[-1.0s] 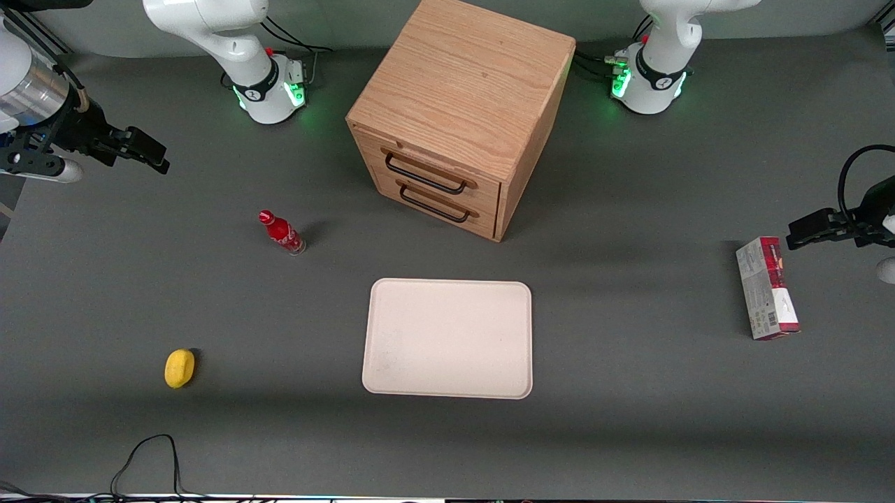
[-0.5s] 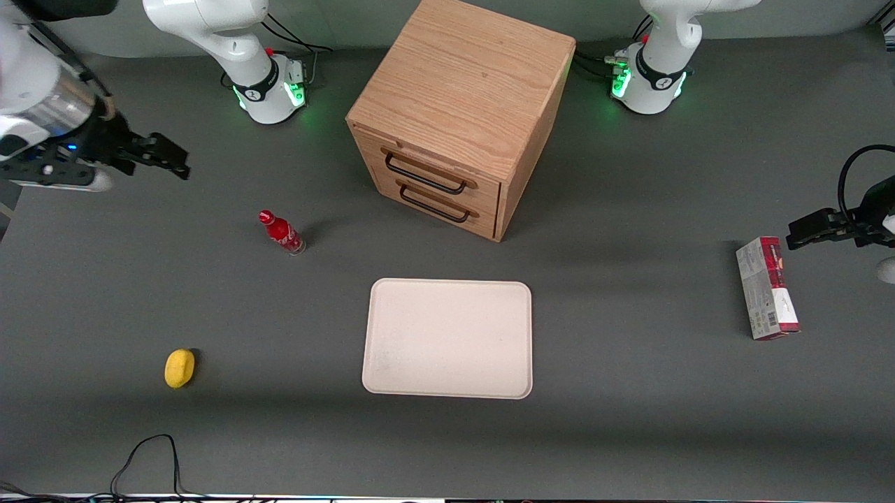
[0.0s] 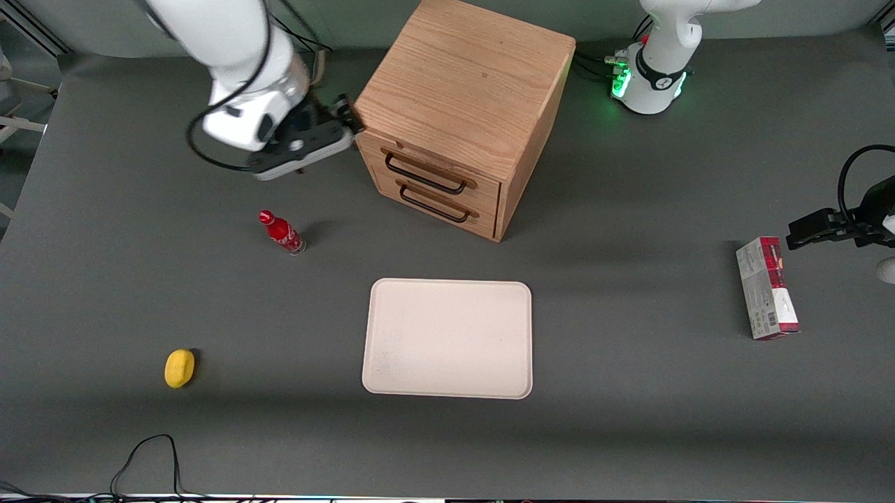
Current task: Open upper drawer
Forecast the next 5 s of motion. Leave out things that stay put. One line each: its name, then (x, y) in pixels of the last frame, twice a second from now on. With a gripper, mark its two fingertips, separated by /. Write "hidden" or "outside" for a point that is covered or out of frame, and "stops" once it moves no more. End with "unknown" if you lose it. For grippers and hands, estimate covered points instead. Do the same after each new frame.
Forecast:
wooden upper drawer with black handle: (453, 119) (453, 119) (453, 119) (453, 119) (448, 128) (436, 153) (423, 177) (413, 197) (408, 207) (402, 218) (399, 225)
left gripper: (359, 127)/(352, 110) (417, 127)/(404, 115) (437, 157)/(418, 146) (436, 173)/(418, 164) (426, 189)/(413, 181) (410, 216)/(400, 210) (395, 244)/(386, 239) (373, 265)/(366, 258) (339, 276)/(333, 261) (304, 286)/(300, 265) (264, 273)/(260, 247)

